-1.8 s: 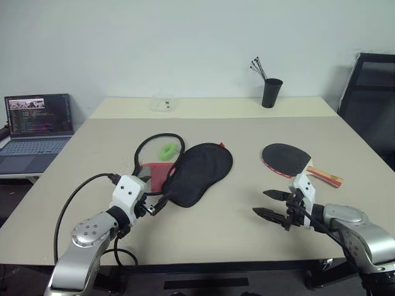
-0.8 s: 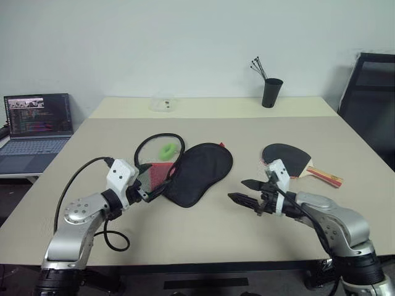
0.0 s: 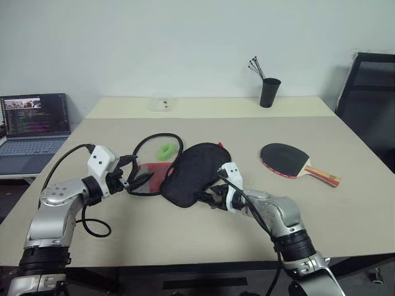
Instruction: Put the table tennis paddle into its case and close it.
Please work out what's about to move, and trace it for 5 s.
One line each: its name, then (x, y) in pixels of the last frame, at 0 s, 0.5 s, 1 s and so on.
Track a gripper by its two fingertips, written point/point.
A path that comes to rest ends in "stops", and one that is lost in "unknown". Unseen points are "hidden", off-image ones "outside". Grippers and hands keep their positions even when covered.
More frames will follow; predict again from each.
black and red paddle case: (179, 169) (178, 168) (177, 167) (178, 169) (179, 171) (182, 172) (191, 176) (199, 176) (200, 173) stops
green ring zipper pull: (166, 152) (165, 152) (164, 152) (164, 152) (164, 152) (164, 152) (170, 153) (175, 155) stops
left gripper: (138, 156)/(154, 173) (134, 183)/(146, 203) (133, 182)/(142, 204) (132, 180)/(139, 202) (128, 181)/(135, 204) (122, 186)/(128, 208) (131, 182)/(136, 205) (159, 175)/(164, 200) (170, 168)/(175, 193) (167, 170)/(173, 195) (165, 172)/(170, 198)
right gripper: (209, 187)/(194, 194) (187, 189)/(177, 192) (189, 188)/(184, 191) (192, 189)/(189, 191) (195, 191)/(192, 193) (204, 191)/(202, 193) (223, 192)/(221, 195) (234, 187)/(231, 190) (238, 181)/(235, 184) (238, 178)/(235, 182) (255, 162)/(244, 172)

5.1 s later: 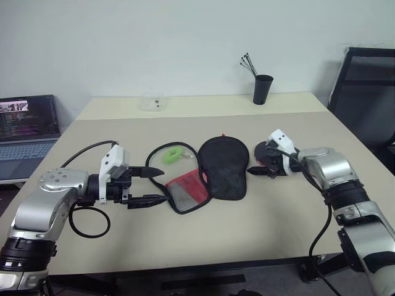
table tennis paddle: (286, 160) (288, 160) (286, 160) (284, 159) (283, 159) (286, 157) (282, 150) (232, 142) (224, 149) (222, 157) (222, 159)
left gripper: (165, 173)/(170, 198) (170, 167)/(175, 192) (189, 152)/(195, 176) (190, 157)/(195, 181) (189, 159)/(194, 184) (188, 161)/(193, 185) (185, 163)/(190, 188) (184, 164)/(189, 189) stops
right gripper: (258, 159)/(246, 170) (276, 166)/(261, 178) (315, 163)/(297, 172) (316, 163)/(298, 173) (311, 163)/(295, 174) (306, 166)/(297, 173) (296, 164)/(292, 167) (241, 163)/(237, 166) (230, 169)/(226, 171) (227, 171)/(222, 174) (229, 167)/(220, 170)

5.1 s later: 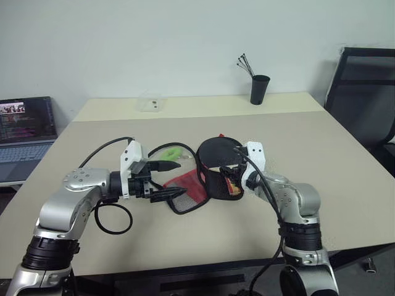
black and red paddle case: (196, 173) (195, 173) (195, 173) (195, 173) (196, 173) (198, 173) (201, 172) (198, 173) (197, 173) (204, 172) (206, 170)
green ring zipper pull: (170, 155) (170, 155) (170, 155) (170, 155) (171, 155) (174, 155) (176, 154) (173, 155) (172, 155) (179, 154) (181, 154)
left gripper: (181, 165)/(188, 189) (172, 162)/(181, 184) (167, 162)/(177, 184) (148, 175)/(156, 188) (137, 187)/(139, 189) (165, 173)/(166, 175) (194, 155)/(196, 157) (167, 174)/(169, 176) (160, 184)/(162, 186) (171, 180)/(172, 182) (174, 180)/(175, 181)
right gripper: (230, 166)/(219, 169) (233, 175)/(221, 188) (235, 179)/(222, 193) (246, 166)/(236, 179) (255, 154)/(247, 166) (257, 153)/(249, 166) (270, 156)/(261, 168) (272, 160)/(263, 171) stops

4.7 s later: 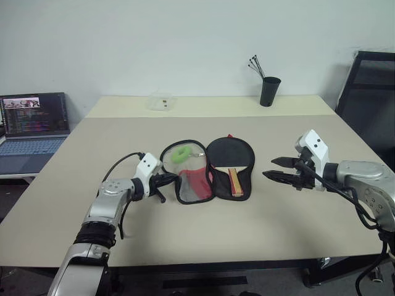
table tennis paddle: (231, 160) (230, 160) (228, 160) (228, 160) (229, 160) (228, 160) (227, 160) (226, 160) (226, 160) (224, 160) (219, 160)
black and red paddle case: (207, 170) (205, 170) (203, 171) (202, 172) (203, 172) (209, 167) (219, 165) (225, 166) (225, 166) (224, 166) (218, 167)
green ring zipper pull: (181, 154) (180, 154) (179, 155) (179, 155) (179, 155) (179, 155) (178, 155) (177, 155) (177, 155) (175, 156) (170, 157)
left gripper: (178, 176)/(179, 178) (171, 182)/(172, 184) (165, 189)/(166, 190) (161, 192)/(163, 194) (169, 188)/(171, 190) (185, 172)/(186, 174) (201, 163)/(203, 165) (199, 161)/(200, 163) (178, 154)/(179, 156) stops
right gripper: (270, 162)/(262, 173) (272, 162)/(263, 174) (273, 162)/(264, 174) (274, 162)/(265, 174) (274, 162)/(266, 174) (275, 163)/(267, 175) (278, 164)/(269, 177) (277, 162)/(265, 172) (265, 159)/(248, 165) (252, 167)/(235, 171) (243, 169)/(226, 174)

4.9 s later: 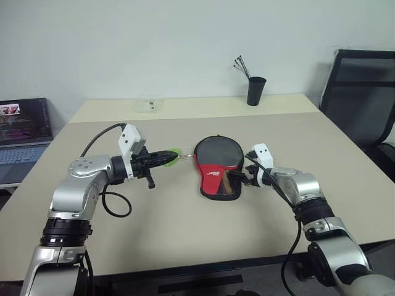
table tennis paddle: (220, 160) (216, 163) (213, 166) (212, 185) (215, 197) stops
black and red paddle case: (219, 166) (216, 170) (212, 174) (212, 195) (215, 208) stops
green ring zipper pull: (170, 157) (169, 157) (169, 158) (176, 165) (177, 174) stops
left gripper: (177, 153)/(178, 155) (169, 167)/(170, 169) (161, 182)/(162, 184) (168, 193)/(168, 195) (172, 196)/(172, 198) (171, 192)/(171, 194) (165, 182)/(167, 184) (158, 169)/(168, 178) (160, 164)/(175, 176) (170, 168)/(181, 175) (179, 171)/(186, 175)
right gripper: (245, 168)/(227, 173) (233, 174)/(223, 178) (221, 180)/(218, 183) (224, 200)/(221, 202) (229, 213)/(226, 215) (229, 214)/(226, 216) (236, 191)/(224, 200) (227, 178)/(211, 194) (219, 179)/(203, 196) (217, 180)/(201, 197) (214, 182)/(198, 198)

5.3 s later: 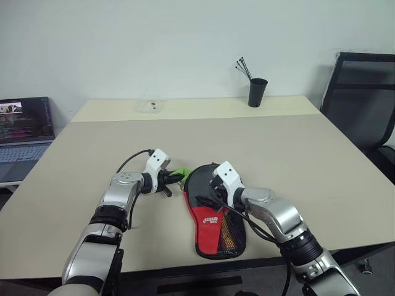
green ring zipper pull: (179, 175) (178, 168) (194, 159) hidden hidden hidden (236, 158) stops
left gripper: (183, 174)/(185, 176) (181, 166)/(183, 168) (197, 158)/(199, 160) (218, 160)/(220, 162) (233, 165)/(235, 168) (240, 164)/(243, 168) (236, 147)/(226, 157) (204, 154)/(213, 167) (200, 176)/(208, 191) (206, 191)/(210, 202) (209, 200)/(210, 204)
right gripper: (209, 185)/(195, 197) (207, 190)/(204, 192) (207, 192)/(204, 194) (206, 196)/(203, 198) (204, 198)/(202, 200) (204, 198)/(201, 200) (206, 195)/(201, 199) (234, 181)/(217, 194) (247, 180)/(231, 192) (252, 172)/(235, 183) (252, 155)/(235, 160)

